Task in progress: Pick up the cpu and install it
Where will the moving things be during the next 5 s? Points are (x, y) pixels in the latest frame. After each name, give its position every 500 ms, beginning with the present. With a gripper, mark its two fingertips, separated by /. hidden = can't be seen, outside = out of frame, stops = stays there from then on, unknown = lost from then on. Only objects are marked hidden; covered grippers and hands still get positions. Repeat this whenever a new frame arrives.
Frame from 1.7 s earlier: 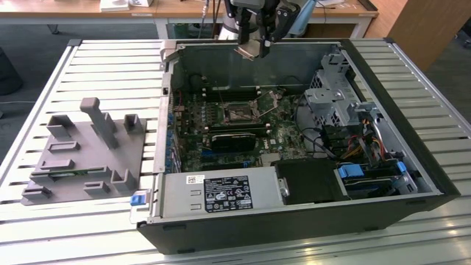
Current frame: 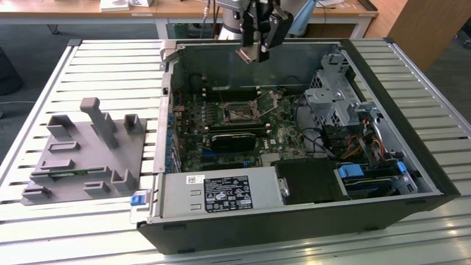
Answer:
silver square CPU: (249, 54) (249, 55) (249, 56) (249, 58) (249, 62) (248, 66) (248, 68) (248, 69) (247, 71) stops
gripper: (261, 68)/(248, 54) (260, 69)/(249, 55) (260, 70)/(249, 56) (259, 72)/(249, 58) (258, 77)/(249, 63) (257, 80)/(249, 66) (256, 81)/(249, 67) (256, 83)/(249, 69) (256, 85)/(249, 71) stops

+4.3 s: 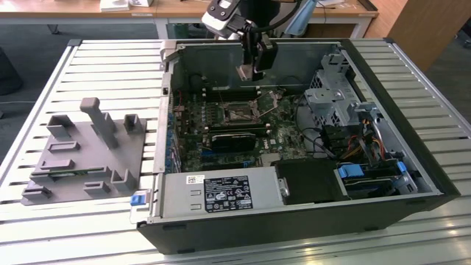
silver square CPU: (247, 72) (247, 73) (247, 74) (247, 75) (247, 76) (247, 78) (247, 80) (246, 82) (246, 84) stops
gripper: (256, 86)/(248, 72) (255, 88)/(248, 74) (255, 89)/(248, 75) (255, 90)/(249, 76) (254, 91)/(249, 76) (254, 91)/(250, 77) (253, 94)/(249, 79) (252, 96)/(248, 82) (252, 98)/(248, 84) stops

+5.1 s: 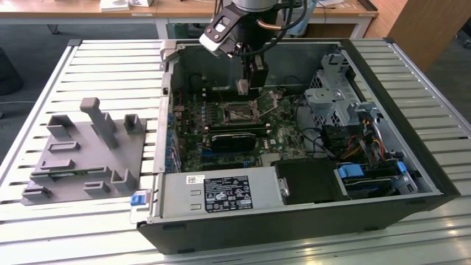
silver square CPU: (246, 87) (245, 88) (245, 90) (245, 91) (244, 92) (244, 93) (243, 96) (243, 97) (242, 98) (241, 101) (241, 103)
gripper: (252, 100)/(248, 86) (252, 101)/(247, 87) (251, 101)/(247, 87) (250, 102)/(247, 88) (250, 105)/(246, 91) (249, 106)/(245, 93) (248, 108)/(245, 95) (248, 110)/(244, 97) (247, 110)/(244, 97) (245, 113)/(242, 100) (244, 117)/(241, 104)

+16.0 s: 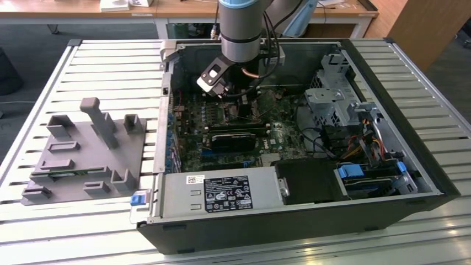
gripper: (241, 124)/(239, 111) (241, 124)/(239, 111) (242, 125)/(239, 110) (242, 121)/(239, 109) (241, 117)/(240, 111) (240, 114)/(240, 113) (240, 113)/(240, 112) (241, 112)/(241, 112) stops

